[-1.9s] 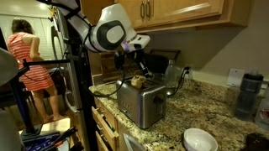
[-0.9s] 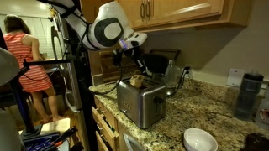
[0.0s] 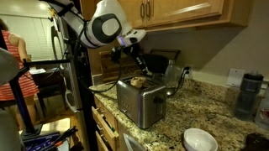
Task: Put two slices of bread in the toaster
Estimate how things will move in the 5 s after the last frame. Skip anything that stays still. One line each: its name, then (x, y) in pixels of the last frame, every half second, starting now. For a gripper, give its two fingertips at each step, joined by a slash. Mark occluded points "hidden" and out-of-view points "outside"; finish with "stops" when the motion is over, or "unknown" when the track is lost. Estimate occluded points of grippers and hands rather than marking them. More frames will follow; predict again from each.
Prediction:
gripper: (146, 73)/(145, 72) (145, 76)/(142, 71) (143, 77)/(140, 70) (144, 79)/(142, 71) (143, 80)/(142, 72) (143, 81)/(142, 73) (144, 82)/(144, 74) (145, 82)/(145, 78) (147, 80)/(146, 78) (148, 79)/(148, 78) (152, 75)/(152, 74)

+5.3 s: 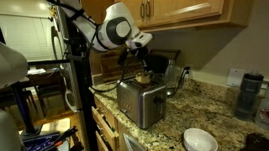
gripper: (153, 74)/(153, 72) (154, 69)/(154, 68) (153, 70)/(152, 68) (151, 67)/(151, 66) (151, 67)/(150, 66) (150, 67)/(149, 66) stops

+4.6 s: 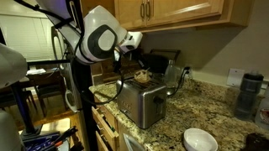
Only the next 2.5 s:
slice of bread: (143, 76) (141, 76) (141, 83) stops
gripper: (151, 70)/(151, 68) (150, 69)/(149, 68) (151, 71)/(148, 66) (152, 72)/(147, 63) (152, 81)/(148, 71) (153, 79)/(149, 70)

